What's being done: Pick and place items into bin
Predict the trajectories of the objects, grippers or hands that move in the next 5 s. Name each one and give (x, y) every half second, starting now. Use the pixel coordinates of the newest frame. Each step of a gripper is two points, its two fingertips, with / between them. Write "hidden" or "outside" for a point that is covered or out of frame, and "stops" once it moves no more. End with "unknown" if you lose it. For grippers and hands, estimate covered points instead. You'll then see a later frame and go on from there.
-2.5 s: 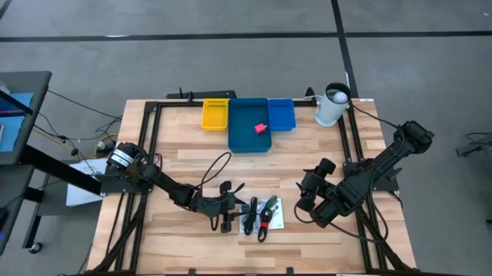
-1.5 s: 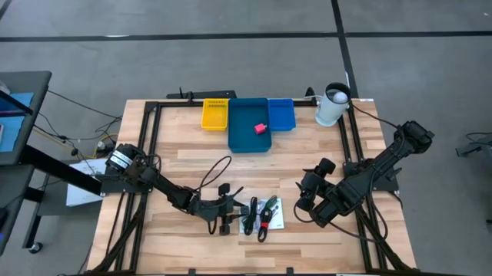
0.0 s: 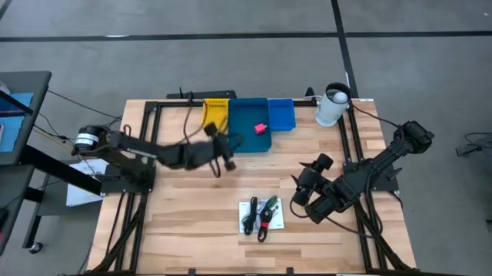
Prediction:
small black plug adapter: (237, 140) (237, 122) (237, 118) (236, 124) (234, 130) stops
robot's left gripper: (237, 132)/(241, 139) (236, 112)/(239, 118) (236, 110)/(240, 117) (235, 111)/(240, 119) (231, 122)/(235, 129) (237, 149)/(241, 158) (237, 163)/(240, 172) (236, 167)/(239, 177) (235, 175)/(237, 186) (233, 188)/(233, 200) (231, 195)/(230, 206)
robot's right gripper: (292, 174)/(299, 163) (287, 176)/(295, 165) (285, 177)/(293, 167) (284, 178)/(292, 167) (283, 178)/(291, 168) (274, 198)/(275, 185) (275, 210)/(270, 198) (282, 228)/(277, 217) (274, 234)/(268, 225) (270, 237)/(264, 228) (270, 238)/(264, 229)

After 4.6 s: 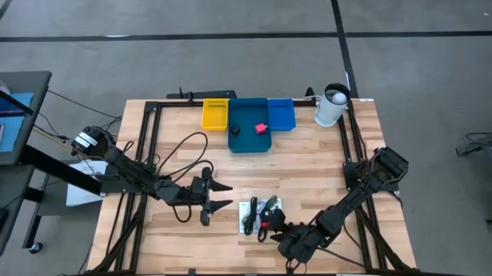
black cable with red strap: (264, 225) (264, 225) (264, 225) (264, 225) (264, 225) (263, 225) (264, 226) (264, 228) (264, 212) (266, 159) (267, 113)
robot's left gripper: (233, 189)/(233, 200) (230, 196)/(230, 208) (230, 199)/(229, 210) (230, 199)/(229, 211) (230, 199)/(229, 211) (230, 199)/(229, 211) (230, 199)/(229, 211) (230, 199)/(229, 211) (230, 199)/(229, 211) (230, 198)/(230, 210) (233, 191)/(233, 202)
robot's right gripper: (270, 237)/(264, 229) (270, 238)/(264, 229) (269, 238)/(263, 230) (265, 240)/(261, 231) (264, 239)/(259, 230) (262, 237)/(260, 233) (262, 235)/(261, 235) (260, 242)/(260, 241) (256, 220)/(256, 220) (265, 161)/(265, 161) (262, 102)/(262, 102)

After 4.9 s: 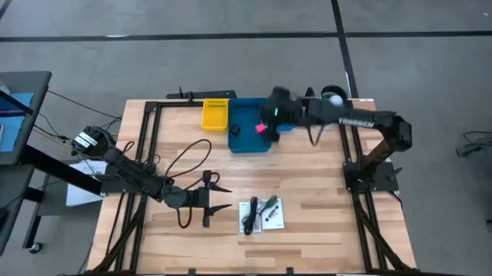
black cable with red strap: (267, 115) (269, 107) (273, 104) (277, 108) (278, 112) (279, 114) stops
robot's left gripper: (232, 192)/(232, 204) (232, 175)/(234, 186) (229, 155)/(234, 164) (225, 147)/(231, 156) (217, 154)/(224, 163) (222, 181)/(226, 193) stops
robot's right gripper: (263, 113)/(263, 113) (269, 89)/(269, 89) (272, 94)/(272, 94) (278, 100)/(278, 100) (277, 102)/(277, 102) (277, 102)/(278, 102) (277, 103)/(278, 101) (277, 113)/(279, 111) (270, 147)/(270, 144) (271, 173)/(271, 173) (275, 191)/(275, 191)

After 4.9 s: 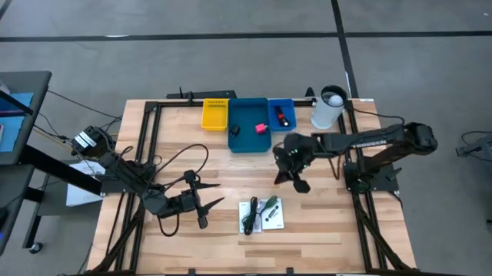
robot's left gripper: (221, 185)/(225, 197) (223, 181)/(227, 193) (223, 182)/(227, 193) (223, 182)/(227, 193) (223, 182)/(227, 194) (225, 191)/(227, 204) (238, 183)/(239, 195) (241, 185)/(238, 197) (242, 190)/(237, 200) (244, 203)/(237, 212) (250, 211)/(240, 215)
robot's right gripper: (275, 185)/(275, 185) (266, 206)/(266, 206) (267, 204)/(267, 204) (269, 203)/(269, 203) (269, 204)/(269, 203) (276, 204)/(273, 201) (292, 198)/(290, 195) (304, 189)/(303, 186) (307, 184)/(306, 180) (303, 180)/(302, 177) (307, 174)/(306, 170)

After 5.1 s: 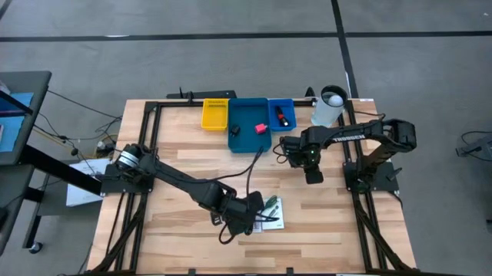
coiled black cable: (251, 216) (251, 216) (251, 216) (251, 216) (251, 216) (251, 216) (251, 216) (251, 216) (251, 216) hidden (269, 192)
robot's left gripper: (251, 211)/(241, 215) (249, 218)/(239, 221) (254, 224)/(244, 224) (254, 225)/(244, 224) (253, 226)/(244, 225) (254, 226)/(244, 225) (251, 226)/(246, 225) (250, 225)/(249, 225) (250, 221)/(249, 221) (253, 216)/(253, 216) (268, 196)/(268, 196)
robot's right gripper: (308, 172)/(308, 169) (311, 166)/(311, 163) (311, 165)/(311, 162) (311, 166)/(310, 163) (311, 166)/(310, 163) (310, 166)/(309, 163) (308, 166)/(308, 163) (308, 166)/(308, 162) (307, 166)/(307, 162) (302, 169)/(302, 166) (290, 169)/(290, 166)

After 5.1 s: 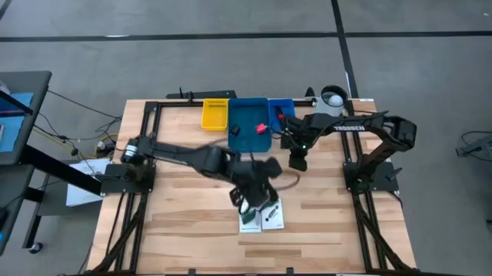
coiled black cable: (269, 192) (269, 146) (265, 136) (261, 126) (258, 118) (258, 119) (258, 120) (258, 120) (258, 120) (258, 118) (273, 111)
robot's left gripper: (270, 188)/(270, 188) (272, 147)/(272, 147) (256, 112)/(256, 112) (254, 114)/(254, 114) (253, 113)/(253, 113) (253, 116)/(253, 116) (252, 116)/(252, 116) (252, 118)/(252, 118) (253, 118)/(253, 118) (252, 117)/(252, 117) (244, 99)/(245, 104)
robot's right gripper: (289, 166)/(289, 164) (285, 153)/(285, 151) (280, 121)/(281, 118) (270, 103)/(272, 100) (269, 97)/(271, 93) (262, 112)/(265, 102) (253, 118)/(259, 101) (243, 117)/(248, 99) (245, 116)/(250, 100) (250, 111)/(250, 110) (265, 101)/(265, 100)

